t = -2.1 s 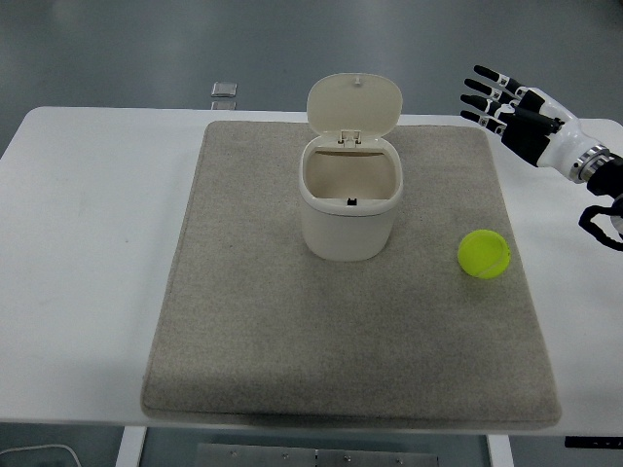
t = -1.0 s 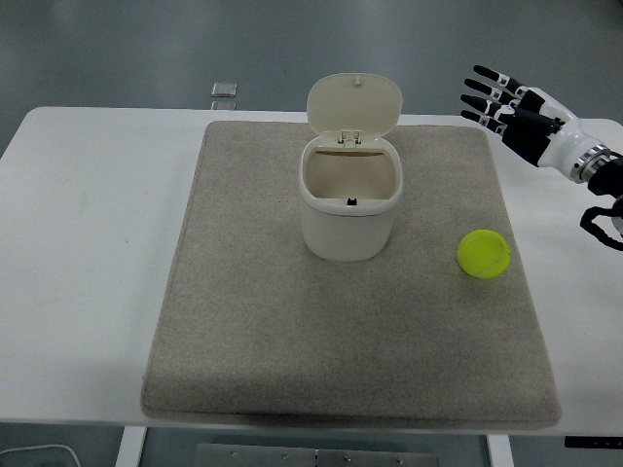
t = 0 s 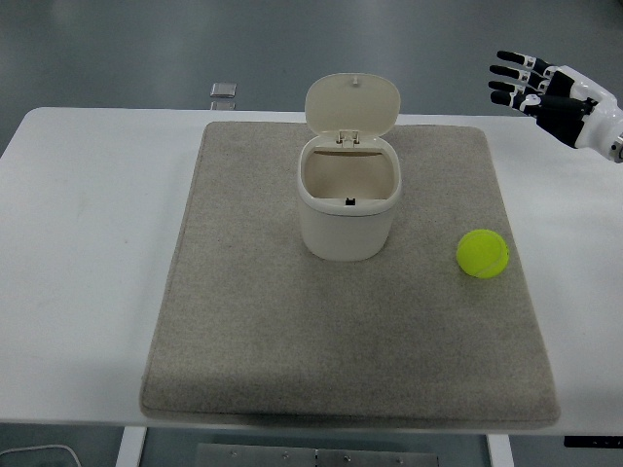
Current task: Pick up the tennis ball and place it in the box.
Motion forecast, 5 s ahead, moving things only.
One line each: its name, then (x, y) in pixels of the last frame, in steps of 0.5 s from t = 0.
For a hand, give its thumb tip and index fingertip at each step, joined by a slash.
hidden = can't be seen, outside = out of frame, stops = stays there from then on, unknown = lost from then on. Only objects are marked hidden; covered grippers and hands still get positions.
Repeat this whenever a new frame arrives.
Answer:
yellow-green tennis ball: (484, 254) (484, 254) (484, 254) (484, 254) (484, 254) (484, 254) (484, 254) (484, 254) (485, 253) (485, 241) (473, 217)
black and white robot hand: (492, 96)/(493, 98) (499, 115)/(498, 102) (505, 163)/(496, 125) (499, 221)/(476, 167) (486, 270)/(447, 210) (490, 282)/(446, 225) (491, 281)/(450, 224) (491, 282)/(451, 228) (490, 279)/(457, 238) (488, 267)/(458, 227) (475, 244)/(443, 201)

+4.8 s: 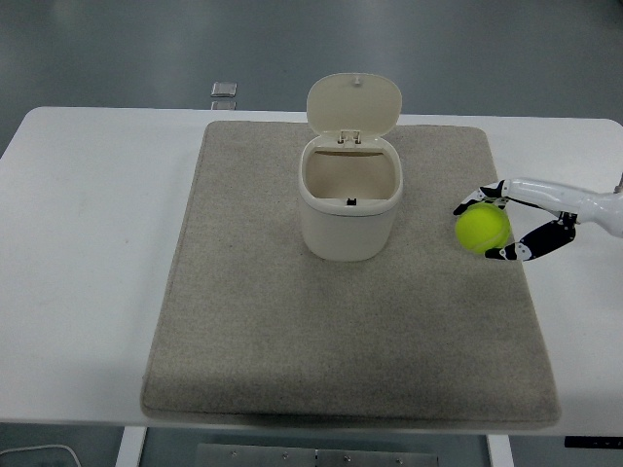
yellow-green tennis ball: (483, 229) (456, 198) (413, 177) (378, 161) (363, 153) (362, 158) (359, 183) (363, 196) (369, 197) stops
black and white robot hand: (485, 254)/(455, 213) (460, 227)/(425, 182) (418, 208)/(382, 158) (382, 191)/(348, 140) (364, 181)/(335, 131) (362, 182)/(336, 130) (378, 186)/(350, 130) (422, 167)/(398, 122) (460, 147)/(443, 121) (458, 129)/(452, 122) (482, 119)/(456, 117)

